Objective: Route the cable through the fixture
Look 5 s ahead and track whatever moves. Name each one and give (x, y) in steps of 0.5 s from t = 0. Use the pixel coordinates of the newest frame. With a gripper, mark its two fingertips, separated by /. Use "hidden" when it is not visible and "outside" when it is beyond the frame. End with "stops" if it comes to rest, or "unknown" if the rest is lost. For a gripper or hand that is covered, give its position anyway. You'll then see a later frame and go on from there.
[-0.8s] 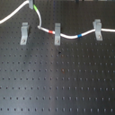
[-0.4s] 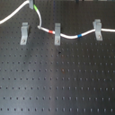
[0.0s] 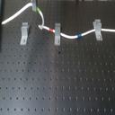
white cable with colored bands: (51, 30) (52, 28) (53, 29) (53, 29) stops
robot gripper: (34, 11)/(36, 10) (33, 17)/(35, 16) (28, 19)/(29, 18) (21, 20)/(23, 18) (19, 23)/(20, 21) (17, 20)/(19, 19) (19, 16)/(21, 15) (21, 19)/(22, 17) (21, 23)/(23, 21) (20, 25)/(21, 24) (19, 29)/(20, 28)

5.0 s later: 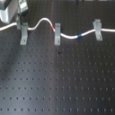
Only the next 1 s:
white cable with colored bands: (54, 30) (55, 31) (55, 32)
robot gripper: (19, 29)/(20, 28) (16, 28)/(18, 27) (14, 28)/(15, 26)

